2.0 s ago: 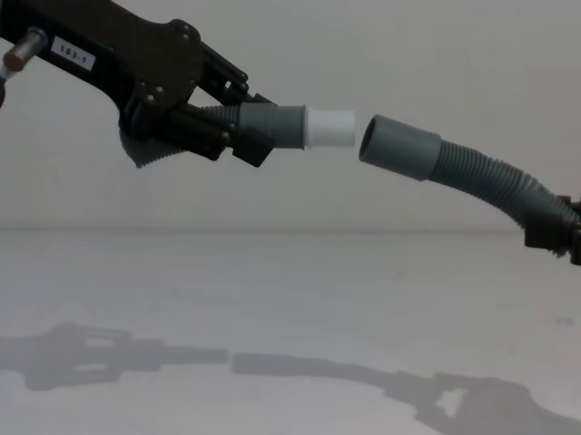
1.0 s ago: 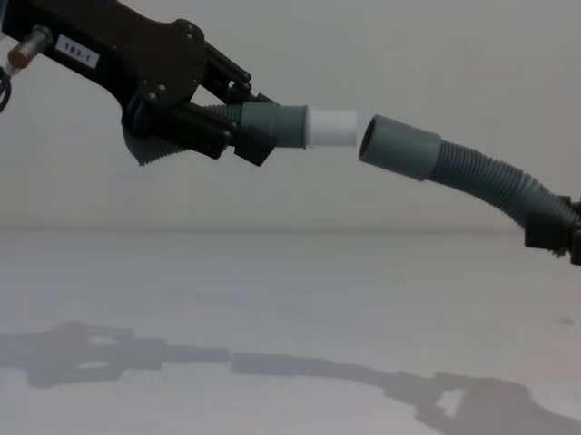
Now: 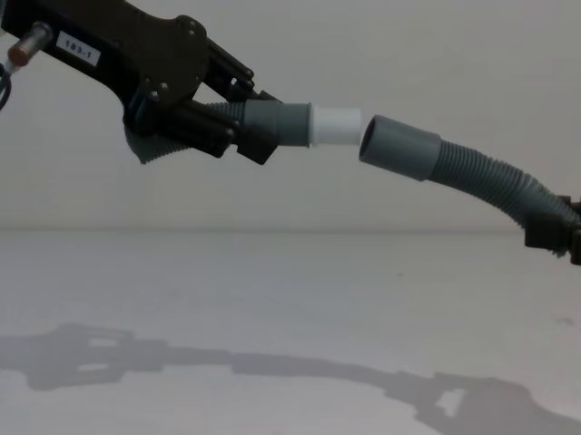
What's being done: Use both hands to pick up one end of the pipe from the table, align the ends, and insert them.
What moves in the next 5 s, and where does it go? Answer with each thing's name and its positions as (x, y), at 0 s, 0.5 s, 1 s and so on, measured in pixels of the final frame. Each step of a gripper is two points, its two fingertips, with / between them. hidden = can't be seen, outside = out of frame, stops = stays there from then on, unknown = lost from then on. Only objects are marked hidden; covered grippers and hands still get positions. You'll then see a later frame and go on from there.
gray hose with white connector: (239, 124) (243, 127) (249, 133) (251, 137) (256, 132) (278, 115) (300, 99) (300, 97) (289, 106) (276, 118) (275, 121)
gray hose with wide socket: (471, 173) (472, 174) (472, 174) (468, 173) (467, 167) (478, 148) (496, 124) (502, 123) (494, 142) (486, 170) (489, 173)
robot's left gripper: (284, 121)/(277, 148) (289, 122)/(282, 149) (296, 131)/(288, 158) (293, 138)/(285, 165) (295, 134)/(287, 160) (321, 116)/(312, 142) (355, 96)/(346, 123) (357, 97)/(345, 125) (349, 110)/(335, 138) (331, 128)/(316, 154) (316, 134)/(303, 160)
robot's right gripper: (522, 224)/(530, 209) (522, 224)/(530, 209) (522, 224)/(530, 209) (522, 224)/(529, 209) (519, 218)/(526, 201) (517, 207)/(523, 190) (522, 205)/(527, 187) (528, 208)/(532, 189) (536, 219)/(538, 198) (539, 237)/(541, 215) (542, 241)/(544, 220)

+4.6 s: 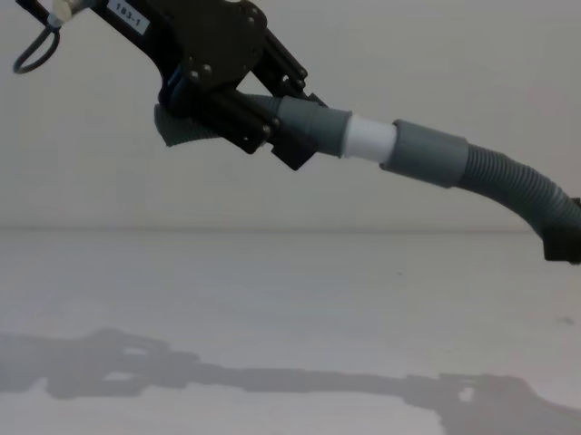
gray hose with white connector: (272, 121) (275, 121) (281, 119) (291, 116) (285, 117) (275, 118) (275, 116) (281, 114) (284, 112) stops
gray hose with wide socket: (488, 173) (490, 173) (494, 172) (502, 173) (505, 177) (502, 179) (497, 175) (492, 173) (489, 172) (487, 172) (484, 167)
robot's left gripper: (327, 131)/(313, 157) (316, 133)/(303, 159) (333, 125)/(323, 151) (343, 120)/(334, 147) (332, 124)/(323, 152) (319, 124)/(311, 152) (321, 123)/(312, 150) (326, 121)/(318, 149) (329, 119)/(321, 147) stops
robot's right gripper: (540, 239)/(542, 217) (543, 241)/(545, 220) (545, 237)/(548, 217) (553, 243)/(556, 223) (557, 244)/(561, 225) (553, 244)/(557, 225) (546, 240)/(551, 222) (541, 236)/(547, 219) (537, 235)/(544, 218) (534, 234)/(541, 218) (531, 230)/(539, 215)

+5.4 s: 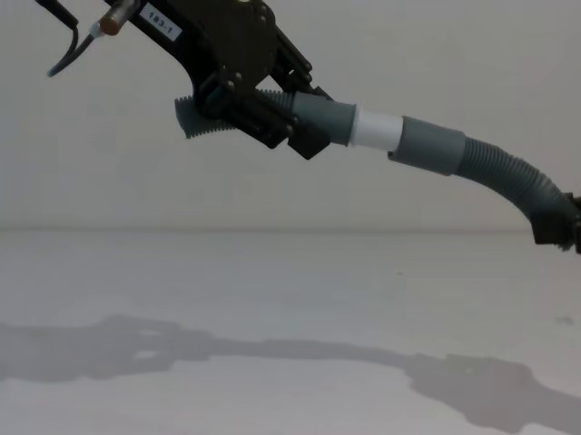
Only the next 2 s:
gray hose with wide socket: (483, 163) (479, 151) (476, 140) (473, 134) (472, 132)
robot's right gripper: (530, 224)/(537, 210) (528, 213)/(535, 198) (530, 197)/(535, 181) (528, 188)/(533, 171) (528, 186)/(532, 169)

